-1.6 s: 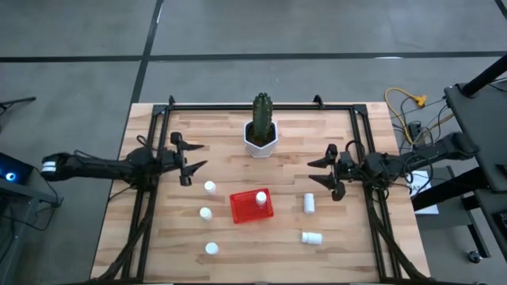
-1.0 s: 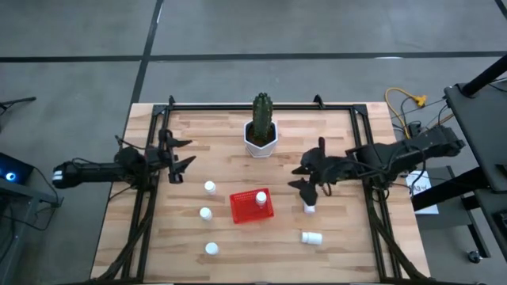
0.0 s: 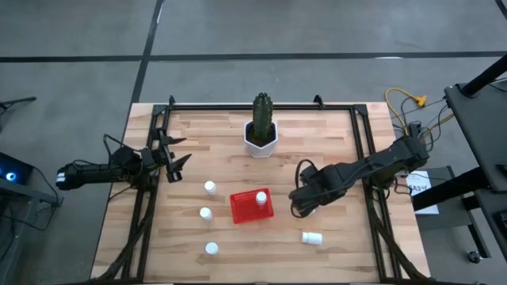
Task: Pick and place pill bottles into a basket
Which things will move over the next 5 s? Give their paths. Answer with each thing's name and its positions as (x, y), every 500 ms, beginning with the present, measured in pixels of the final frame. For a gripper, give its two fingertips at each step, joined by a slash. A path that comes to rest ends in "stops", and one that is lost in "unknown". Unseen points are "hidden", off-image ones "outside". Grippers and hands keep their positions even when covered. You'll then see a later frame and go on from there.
white pill bottle: (309, 203) hidden hidden hidden hidden hidden hidden (287, 165) (279, 165) (269, 165) (261, 168)
robot's left gripper: (188, 140)/(193, 154) (188, 140)/(193, 154) (188, 140)/(193, 154) (190, 141)/(194, 155) (192, 142)/(196, 156) (192, 142)/(196, 156) (192, 142)/(196, 156) (191, 138)/(197, 151) (191, 138)/(196, 151) (198, 148)/(201, 162) (205, 159)/(206, 172)
robot's right gripper: (311, 199)/(321, 193) (307, 202)/(318, 197) (303, 209)/(314, 205) (306, 208)/(317, 205) (306, 208)/(317, 206) (300, 209)/(310, 208) (300, 206)/(306, 204) (286, 177)/(292, 173) (278, 165)/(284, 160) (269, 164)/(273, 158) (262, 168)/(265, 162)

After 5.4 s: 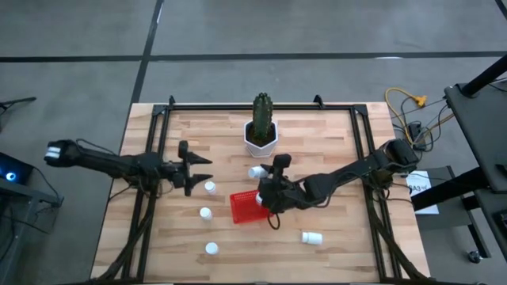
white pill bottle: (258, 172) (257, 176) (249, 180) (243, 183) stops
robot's left gripper: (213, 164)/(213, 176) (227, 174)/(227, 185) (236, 177)/(235, 188) (240, 181)/(238, 192) stops
robot's right gripper: (259, 173)/(261, 166) (258, 176)/(260, 169) (252, 183)/(252, 176) (245, 182)/(245, 175) (243, 183)/(243, 176) (241, 184)/(241, 177) (241, 185)/(241, 178) (241, 185)/(241, 178) (241, 185)/(241, 178) (241, 185)/(241, 178) (249, 184)/(250, 172)

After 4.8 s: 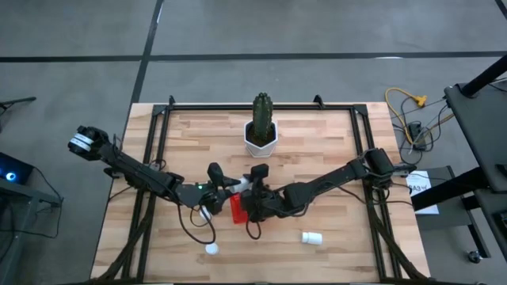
white pill bottle: (240, 185) (240, 185) (239, 189) (238, 197) (245, 207) (250, 209) (256, 210) (258, 210) stops
robot's left gripper: (240, 182)/(239, 189) (239, 182)/(238, 189) (239, 186)/(238, 193) (240, 194)/(237, 201) (249, 205)/(243, 210) (254, 212)/(247, 216) (259, 209)/(252, 213) (261, 210)/(254, 214) stops
robot's right gripper: (243, 187)/(244, 175) (258, 179)/(261, 167) (269, 170)/(274, 159) stops

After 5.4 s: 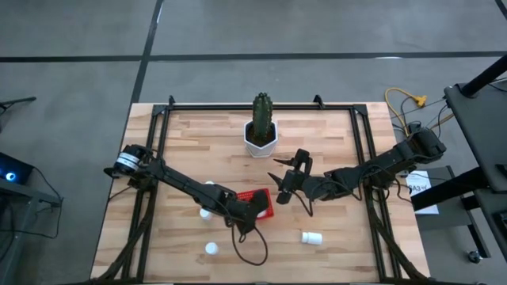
robot's left gripper: (264, 209)/(256, 214) (266, 208)/(258, 213) (266, 207)/(258, 213) (267, 207)/(259, 213) (269, 206)/(261, 212) (265, 206)/(258, 212) (249, 200)/(243, 210) (214, 173)/(214, 186) stops
robot's right gripper: (268, 172)/(274, 160) (268, 172)/(274, 160) (268, 172)/(274, 160) (268, 172)/(274, 160) (268, 172)/(274, 160) (268, 172)/(274, 160) (266, 182)/(269, 170) (279, 207)/(280, 194) (306, 236)/(307, 223) (312, 250)/(314, 237) (312, 248)/(314, 236)

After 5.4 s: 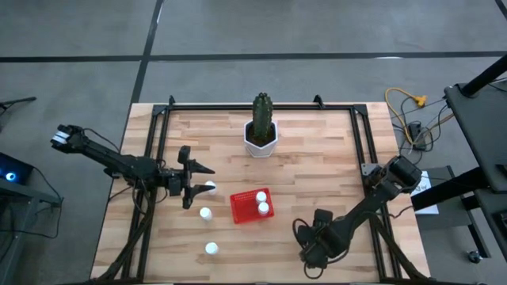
white pill bottle: hidden hidden hidden hidden hidden (258, 184) (254, 191) (251, 192) stops
robot's left gripper: (213, 172)/(213, 185) (213, 171)/(213, 185) (213, 172)/(214, 185) (213, 170)/(213, 183) (222, 172)/(223, 184) (239, 179)/(238, 189) (245, 181)/(243, 192) (246, 184)/(244, 195) (247, 186)/(245, 197) stops
robot's right gripper: (313, 245)/(315, 233) (313, 241)/(314, 234) (304, 234)/(305, 227) (286, 190)/(289, 184) (270, 174)/(273, 169) (260, 184)/(262, 178) (257, 192)/(258, 186) (252, 192)/(253, 186) stops

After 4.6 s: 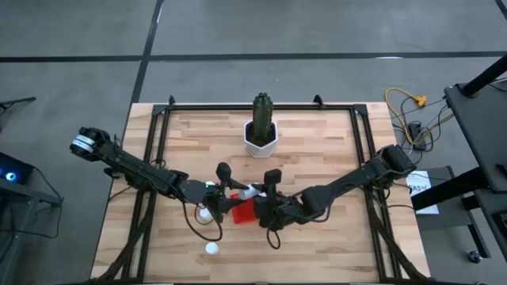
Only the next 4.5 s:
white pill bottle: (250, 192) (249, 192) (249, 192) (245, 192) (244, 193) (245, 195) (245, 198) (244, 202) stops
robot's left gripper: (248, 187)/(247, 199) (248, 189)/(247, 197) (248, 189)/(247, 197) (245, 188)/(243, 195) (244, 189)/(242, 197) (250, 192)/(247, 200) (248, 197)/(244, 204) stops
robot's right gripper: (251, 191)/(252, 186) (251, 192)/(251, 186) (251, 194)/(252, 185) (265, 186)/(268, 177) (274, 175)/(278, 169) (268, 195)/(270, 188) (282, 203)/(281, 196) stops

